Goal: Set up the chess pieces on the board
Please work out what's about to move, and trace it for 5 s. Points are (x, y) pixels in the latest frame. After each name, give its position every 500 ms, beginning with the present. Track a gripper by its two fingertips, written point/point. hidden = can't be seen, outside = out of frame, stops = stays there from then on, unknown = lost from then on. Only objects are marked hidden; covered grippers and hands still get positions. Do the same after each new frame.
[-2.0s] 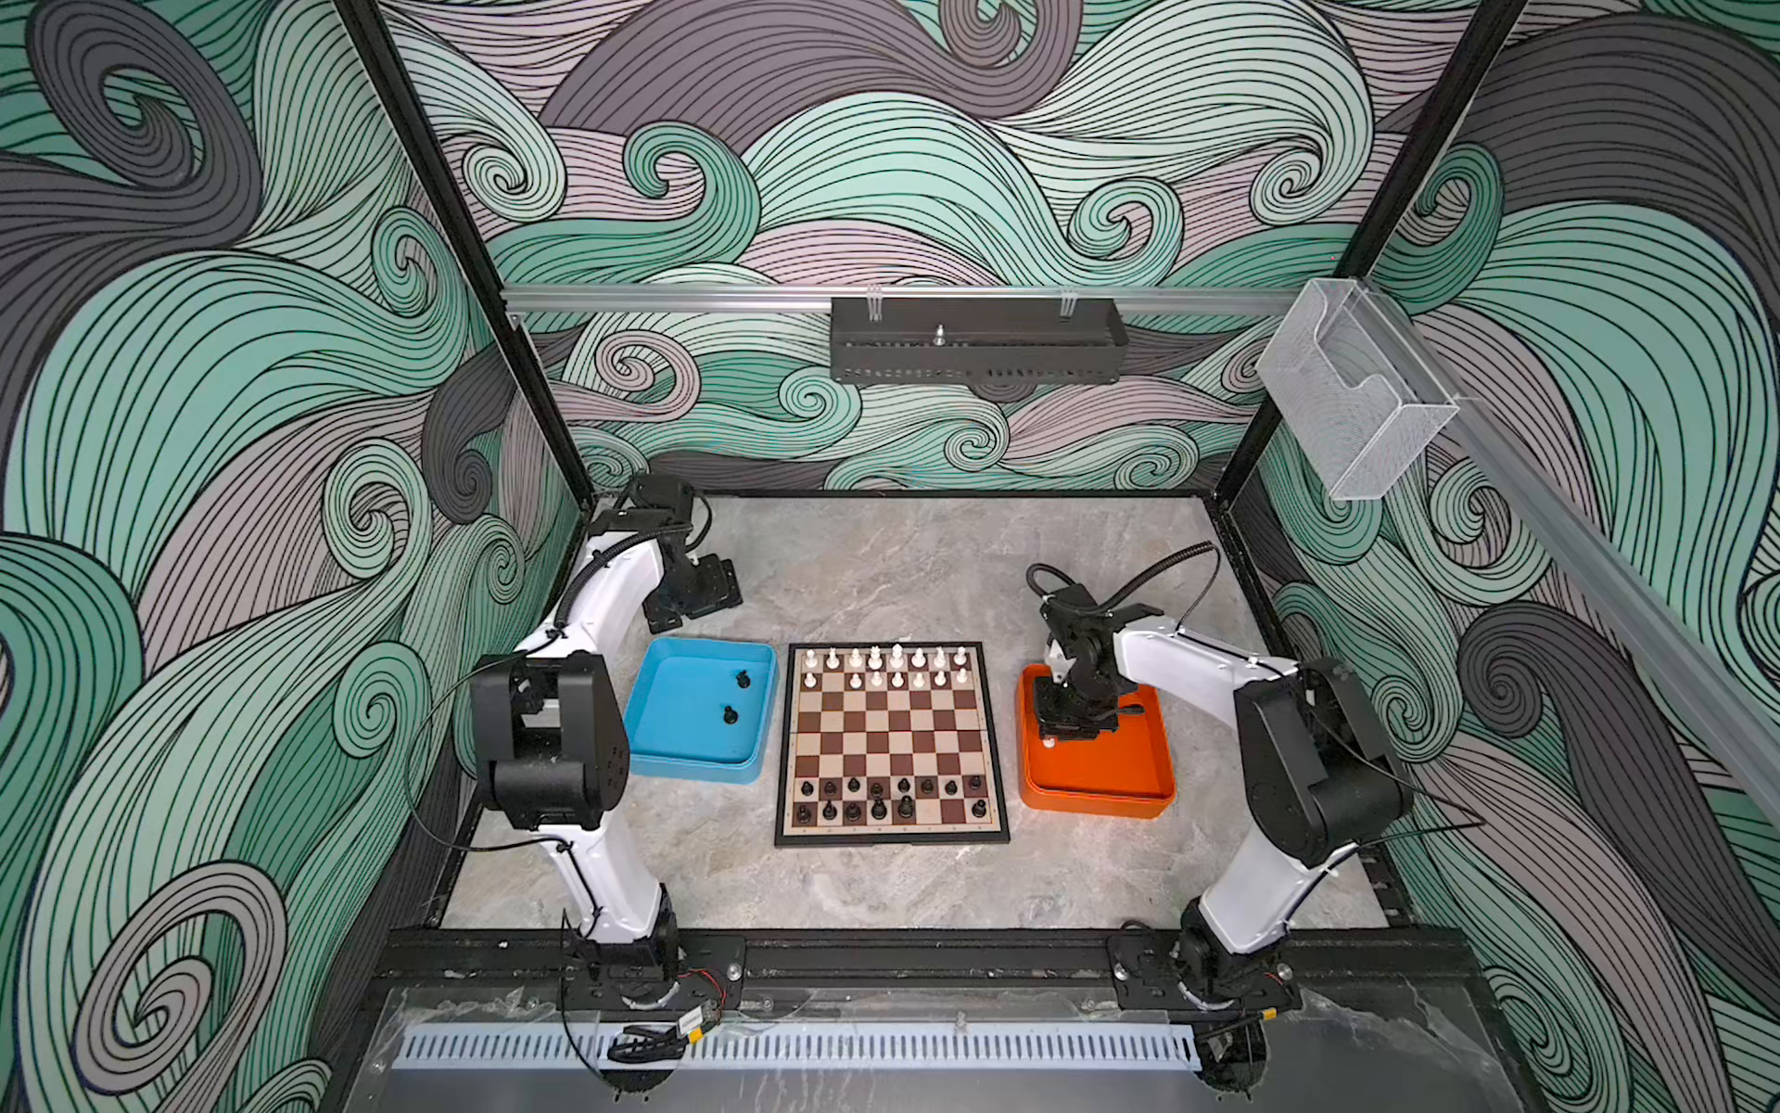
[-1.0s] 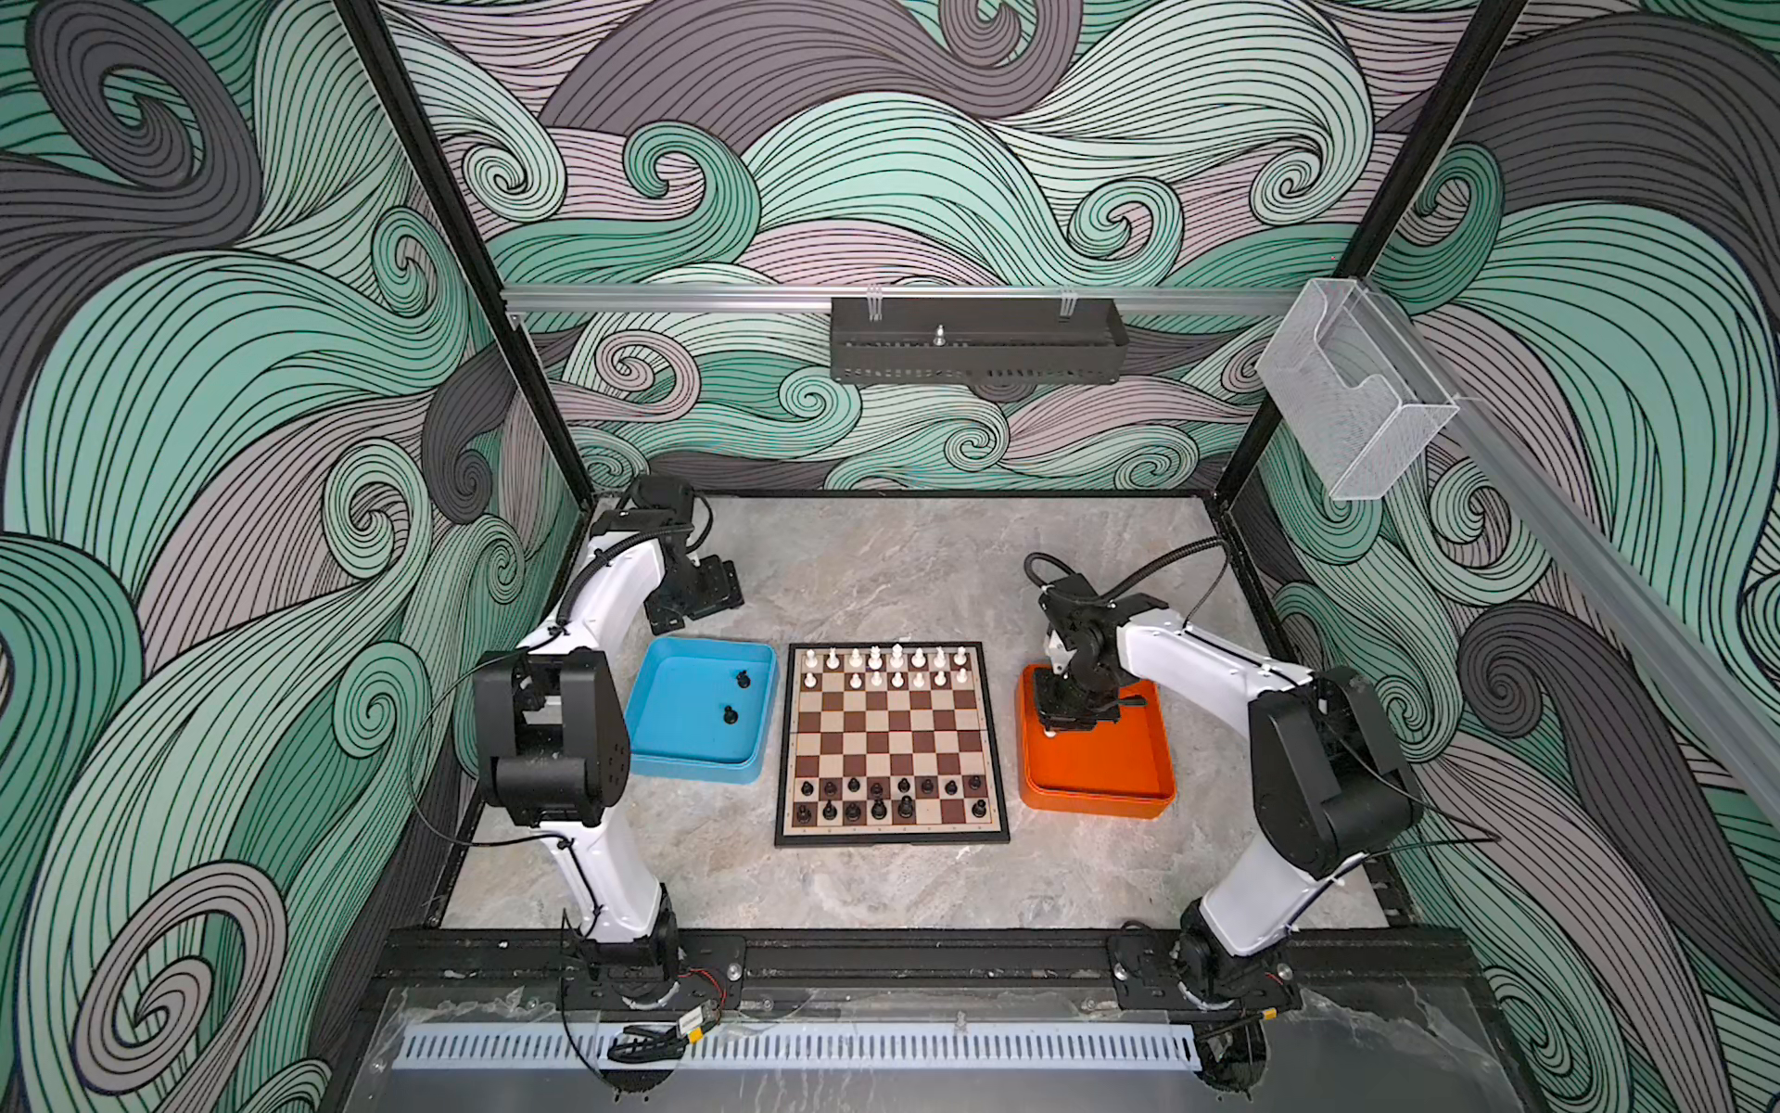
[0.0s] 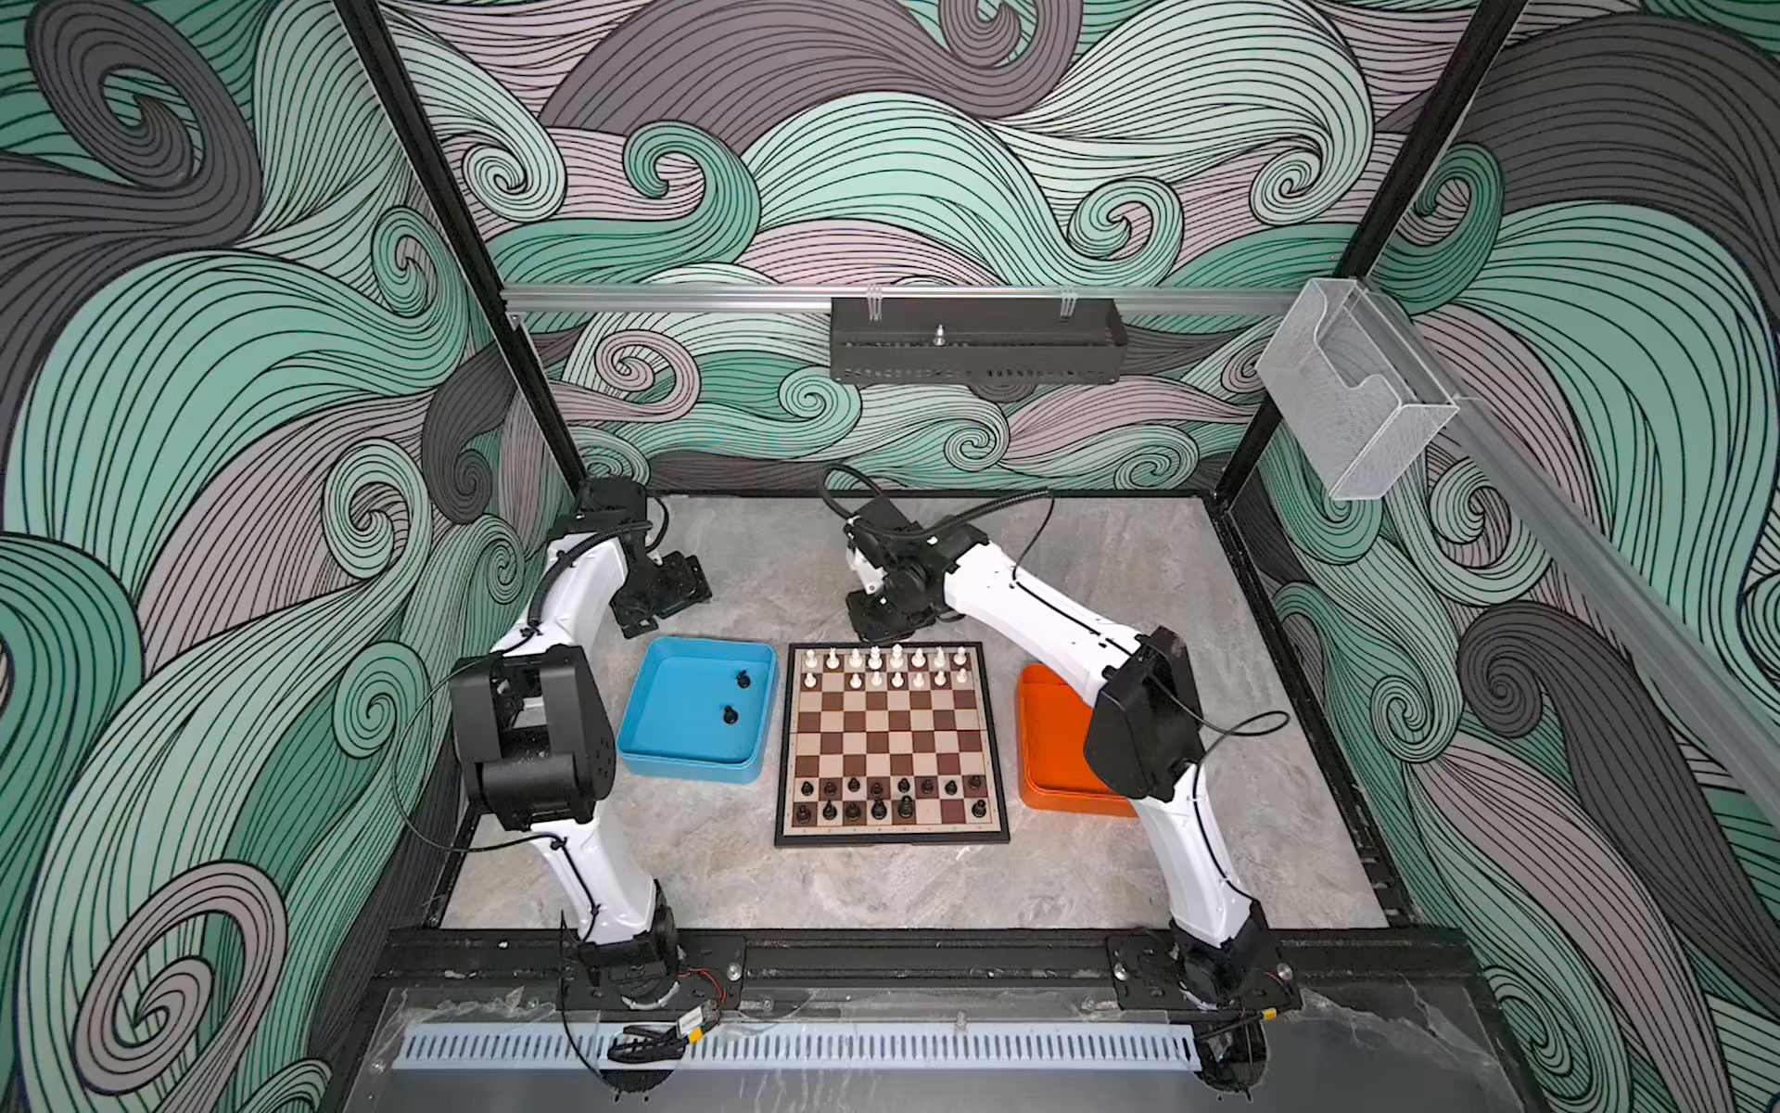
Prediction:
robot's left gripper: (660, 624)/(709, 599) (664, 625)/(711, 598) (665, 624)/(711, 596) (666, 624)/(712, 596) (665, 624)/(711, 596) (665, 624)/(711, 596) (665, 624)/(711, 596) (663, 630)/(710, 601) (665, 650)/(717, 625) (690, 712)/(744, 697) (702, 722)/(745, 712)
robot's right gripper: (866, 636)/(873, 634) (838, 660)/(845, 658) (829, 669)/(836, 667) (828, 673)/(836, 671) (828, 678)/(837, 676) (826, 675)/(834, 673) (824, 672)/(838, 669) (826, 628)/(850, 622) (915, 640)/(978, 630) (994, 662)/(1056, 665) (995, 665)/(1057, 670)

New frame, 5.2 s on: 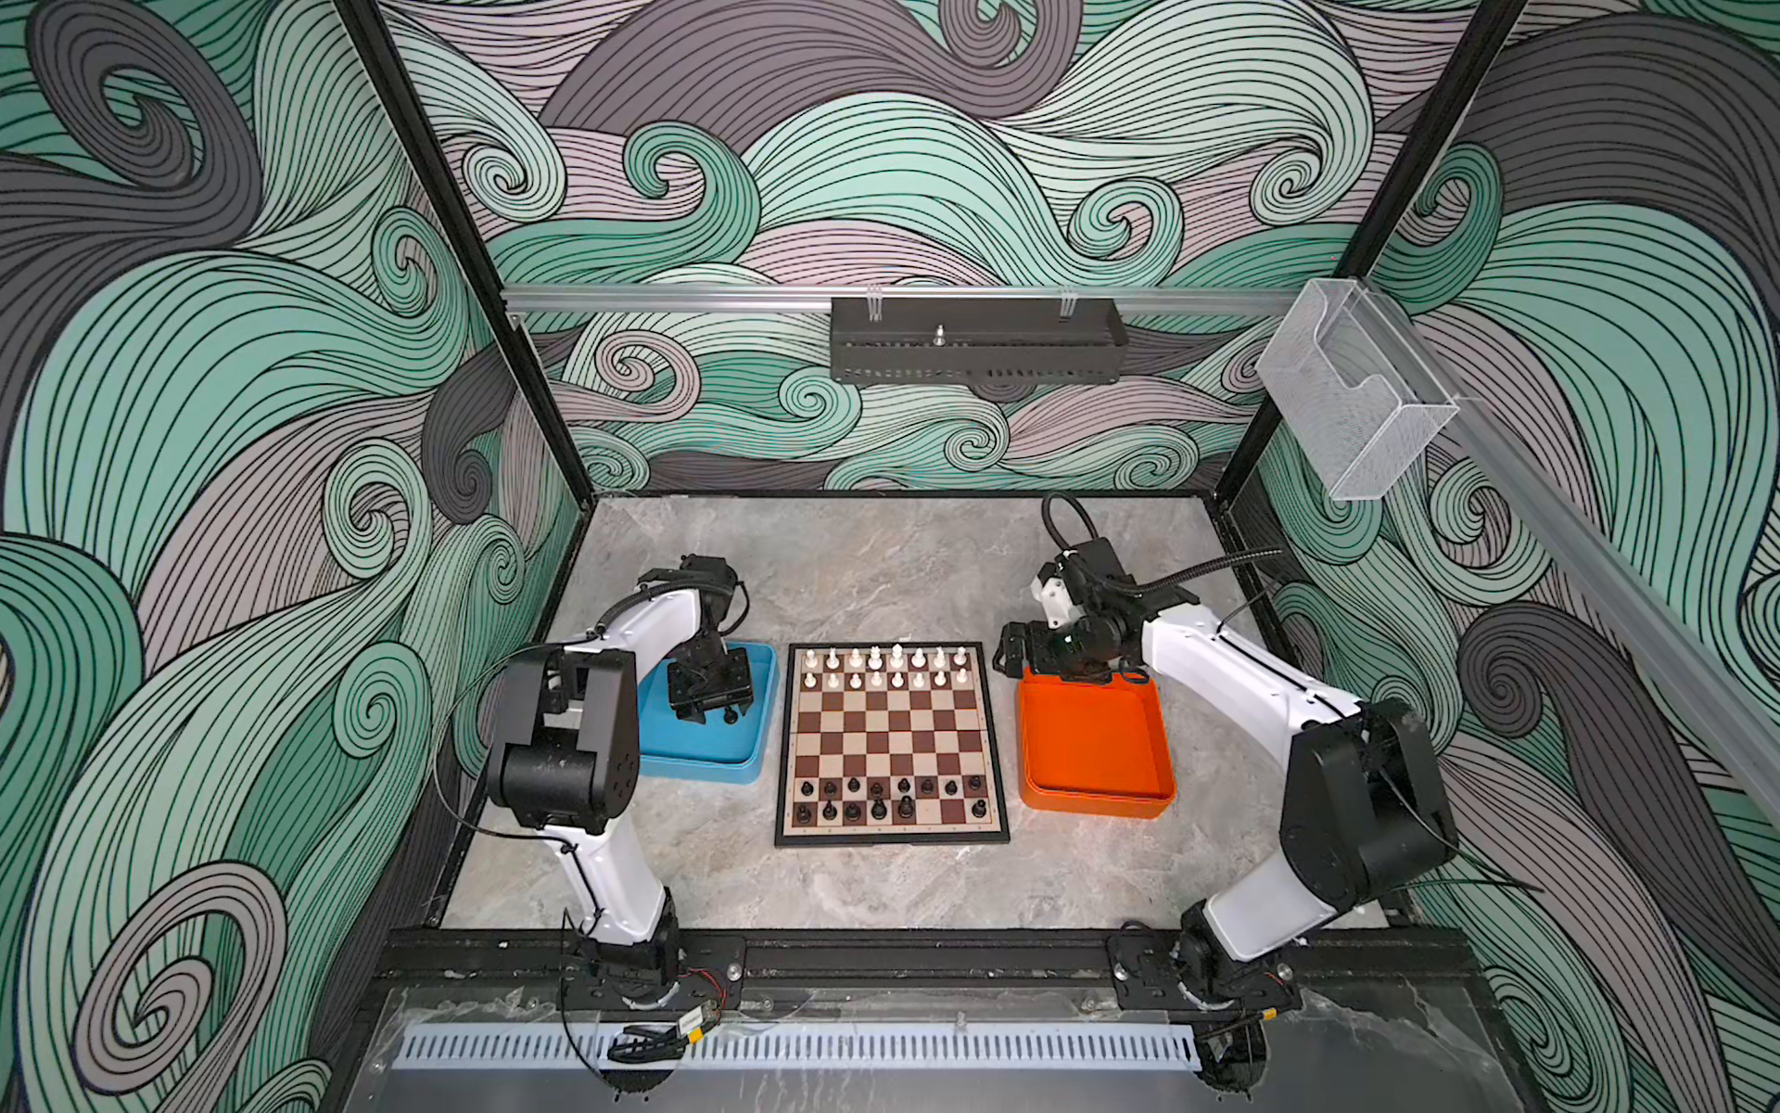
black chess bishop: (729, 715) (729, 715) (729, 715) (729, 715) (726, 709) (723, 702) (730, 689) (821, 695) (890, 743) (924, 787) (927, 797)
robot's left gripper: (706, 721)/(744, 712) (715, 714)/(738, 709) (723, 714)/(737, 711) (726, 714)/(734, 712) (723, 715)/(731, 714) (721, 704)/(728, 703) (725, 692)/(732, 692) (817, 689)/(825, 690) (904, 756)/(911, 759) (924, 784)/(931, 789) (930, 793)/(936, 798)
robot's right gripper: (995, 664)/(1056, 669) (995, 664)/(1056, 669) (995, 665)/(1056, 670) (994, 666)/(1054, 671) (994, 666)/(1054, 671) (994, 666)/(1054, 671) (994, 666)/(1054, 671) (1006, 658)/(1067, 666) (1033, 641)/(1094, 655) stops

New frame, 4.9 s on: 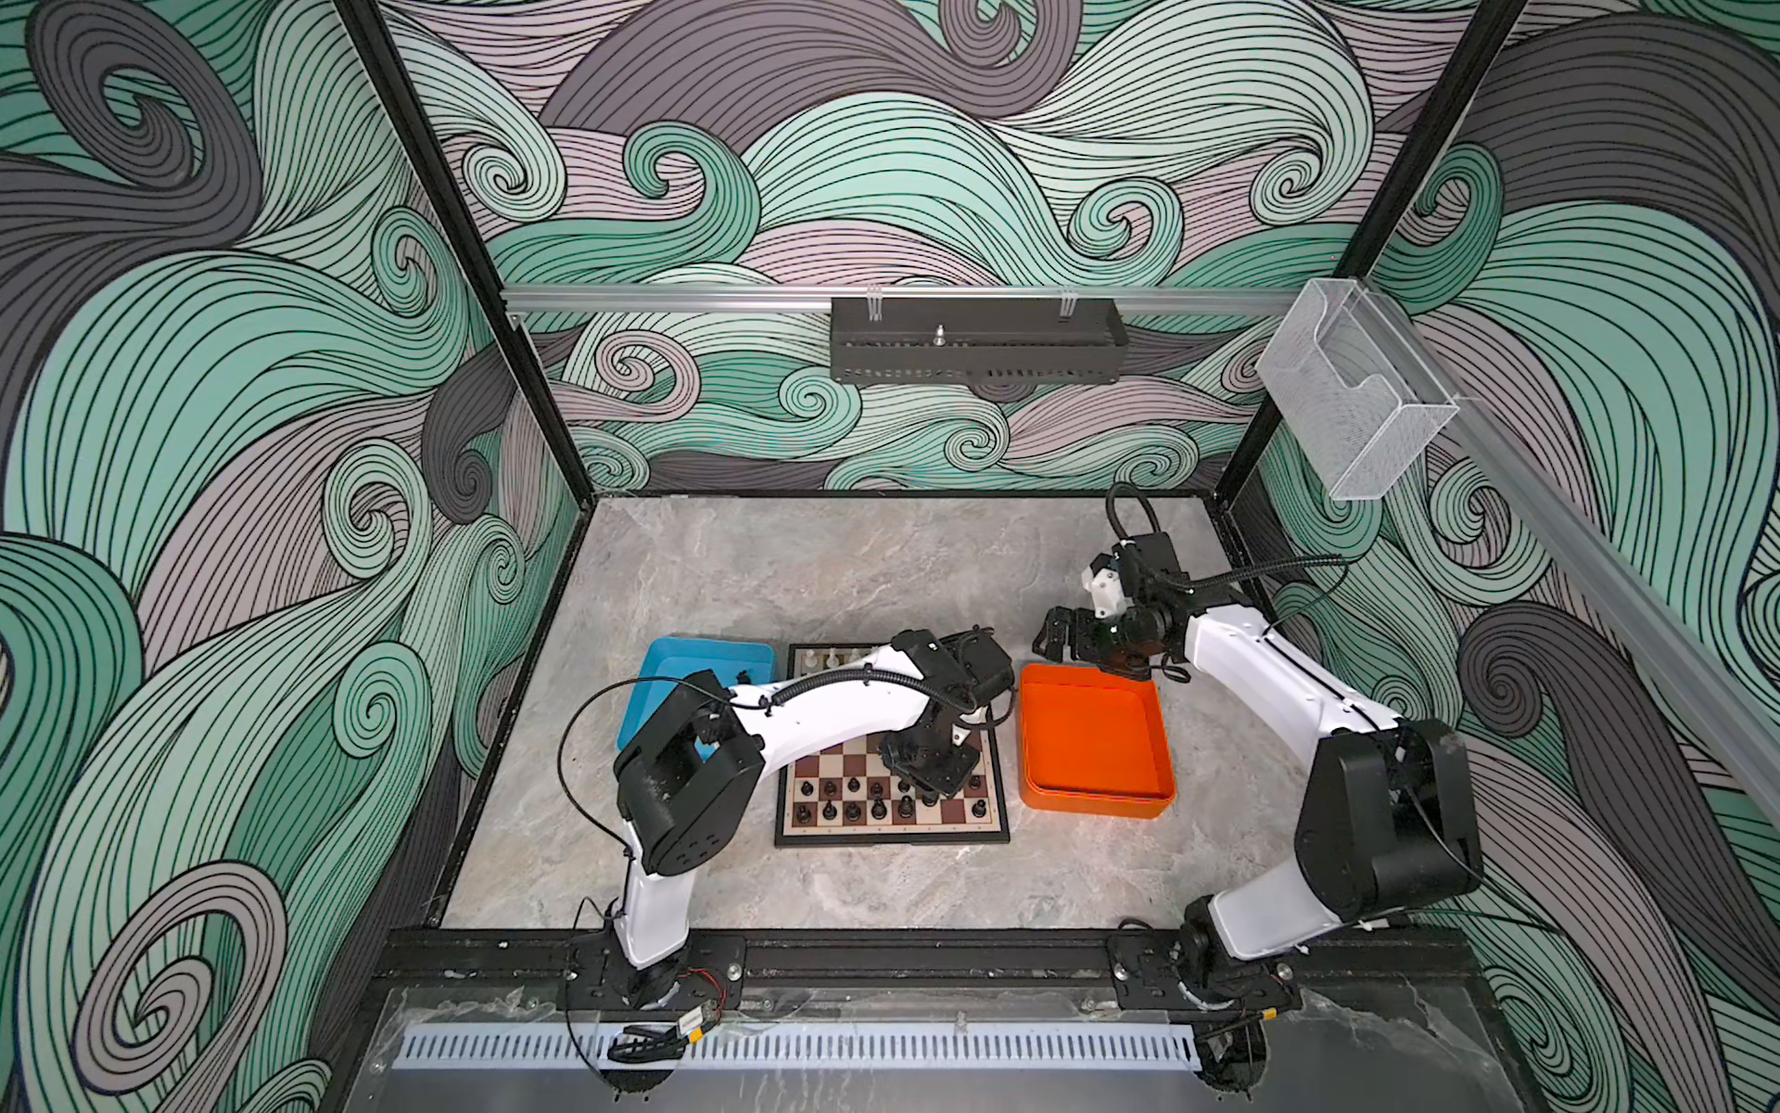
robot's left gripper: (930, 792)/(936, 796) (931, 802)/(937, 807) (932, 805)/(938, 810) (930, 806)/(938, 812) (928, 804)/(936, 810) (928, 803)/(937, 809) (928, 803)/(938, 810) (926, 802)/(940, 811) (921, 796)/(938, 809) (921, 777)/(942, 793) (906, 717)/(953, 748)

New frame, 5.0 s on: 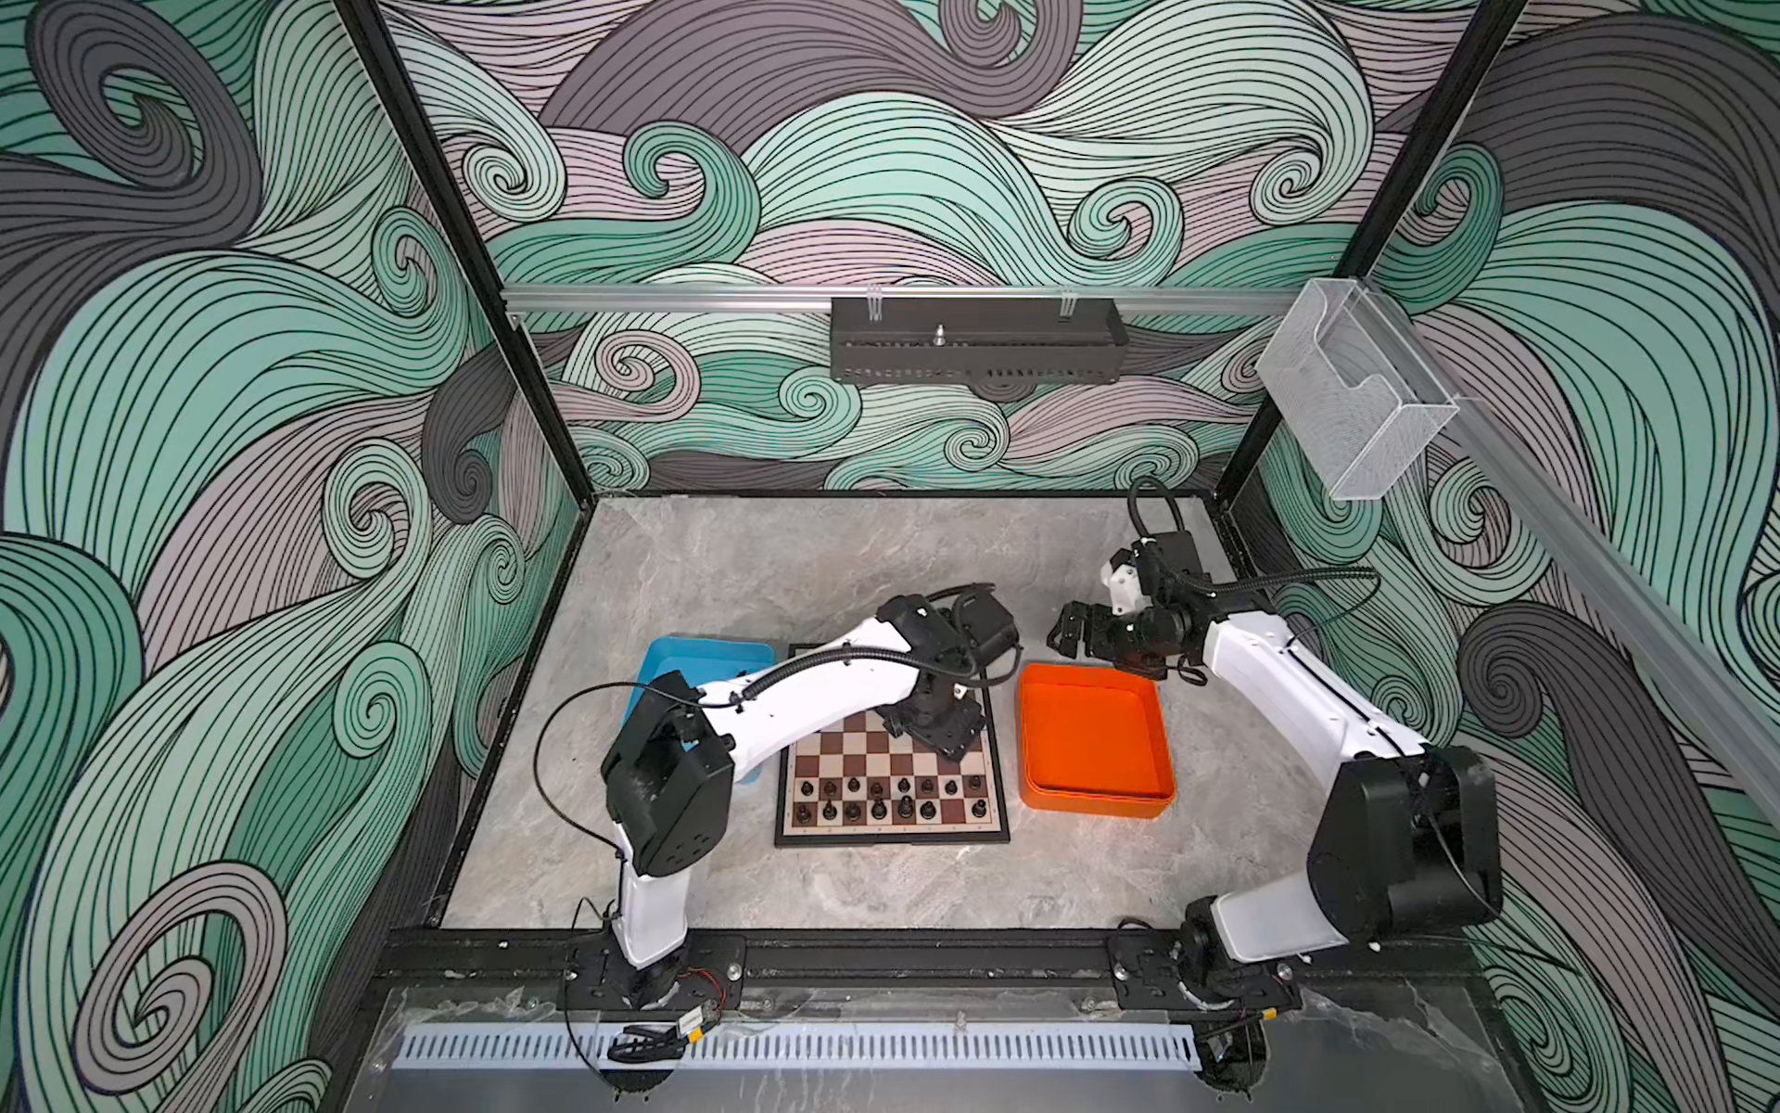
robot's left gripper: (906, 717)/(953, 748) (774, 596)/(843, 603) (674, 615)/(738, 603) (693, 650)/(733, 645) (718, 658)/(748, 658) (730, 670)/(757, 673) (735, 677)/(751, 679) (739, 676)/(747, 678) (742, 673)/(746, 674) (741, 677)/(744, 677) (761, 644)/(764, 645)
robot's right gripper: (1049, 641)/(1111, 658) (998, 621)/(1055, 632) (874, 619)/(933, 613) (897, 611)/(955, 606) (925, 632)/(981, 630) (949, 627)/(1004, 629) (955, 629)/(1009, 631) (956, 629)/(1011, 632) (958, 628)/(1012, 631) (961, 624)/(1016, 627) (976, 617)/(1031, 622)

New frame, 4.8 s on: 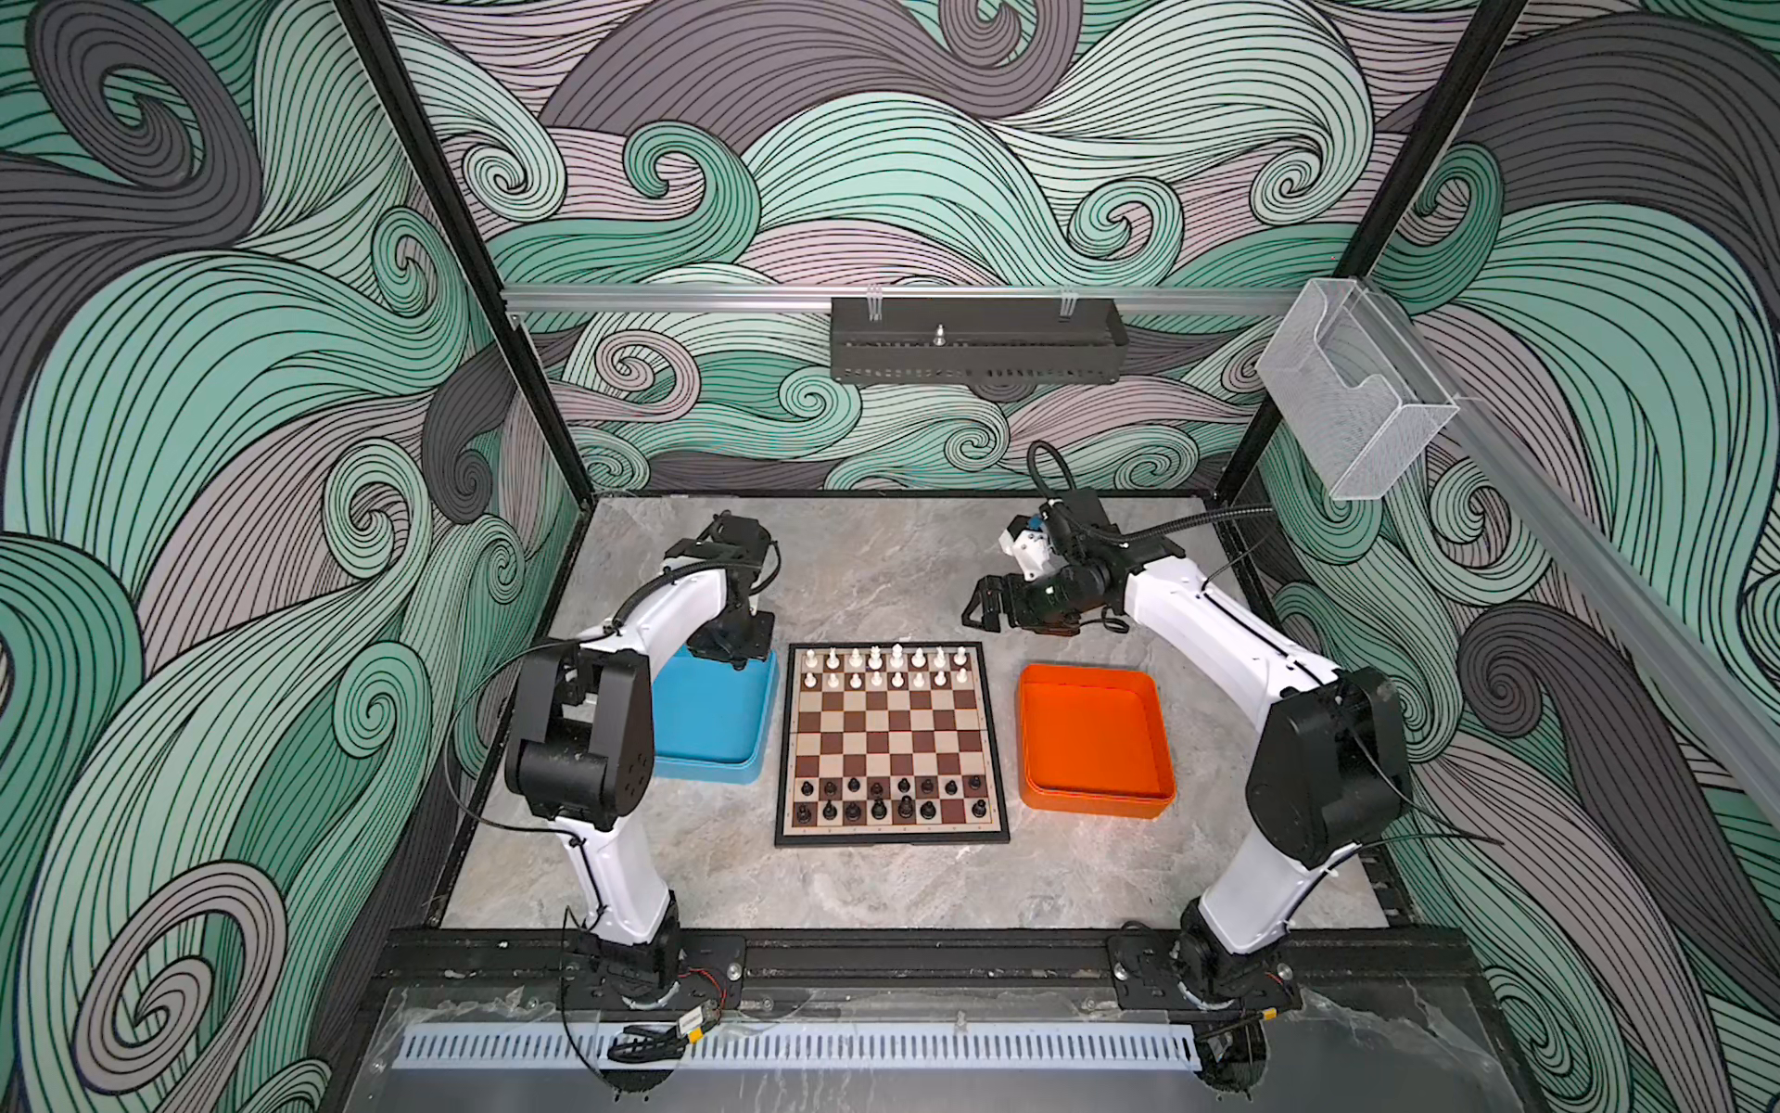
black chess pawn: (740, 662) hidden hidden hidden hidden hidden hidden hidden hidden hidden (976, 785)
robot's left gripper: (738, 659)/(742, 660) (840, 671)/(843, 672) (929, 760)/(932, 763) (955, 803)/(958, 805) (958, 815)/(960, 817) (955, 808)/(958, 810) (955, 803)/(960, 809) (954, 802)/(960, 810) (947, 799)/(961, 816) (955, 761)/(983, 796) (860, 642)/(922, 683)
robot's right gripper: (965, 620)/(1020, 624) (1017, 615)/(1073, 626) (1043, 636)/(1101, 652) stops

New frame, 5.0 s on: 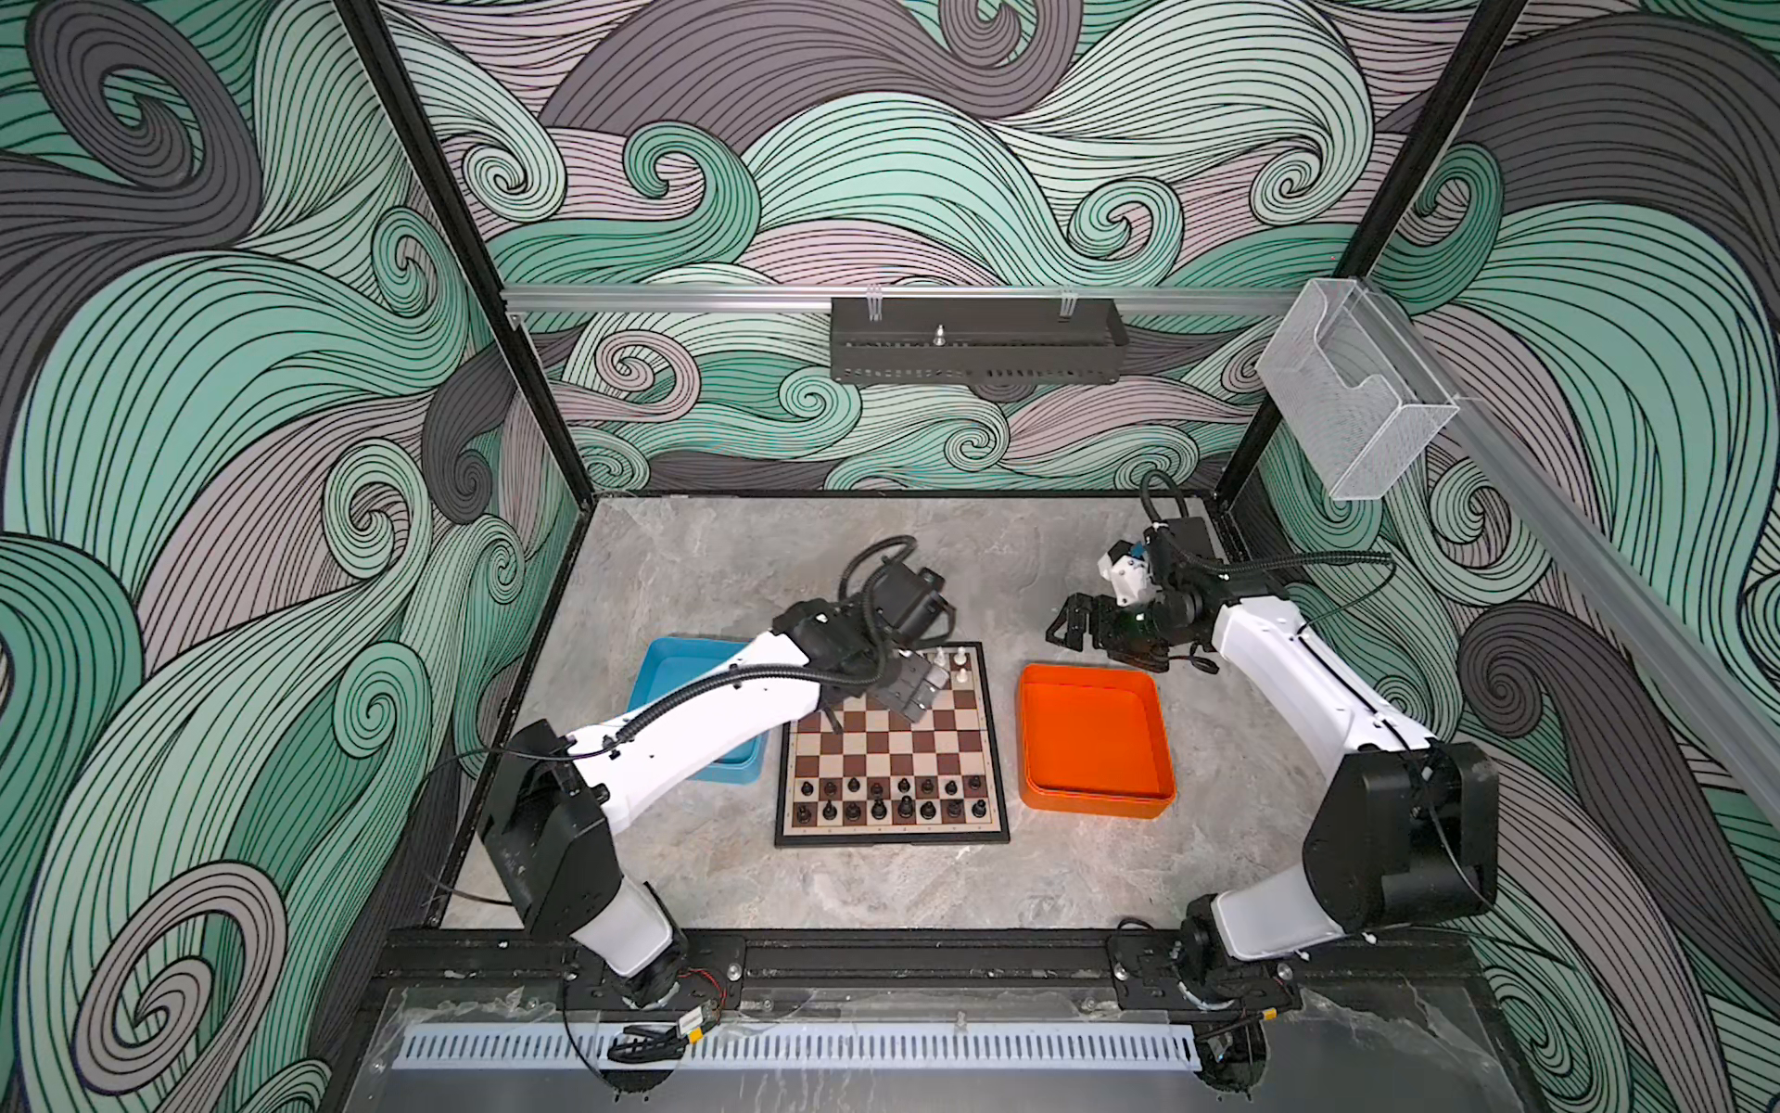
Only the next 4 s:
robot's left gripper: (860, 642)/(922, 683) (647, 596)/(723, 593) (610, 620)/(681, 610) (625, 631)/(695, 623) (629, 634)/(698, 625) (640, 639)/(707, 631) stops
robot's right gripper: (1049, 636)/(1107, 653) (1066, 616)/(1128, 633) (1093, 610)/(1161, 626) (1097, 625)/(1164, 638) stops

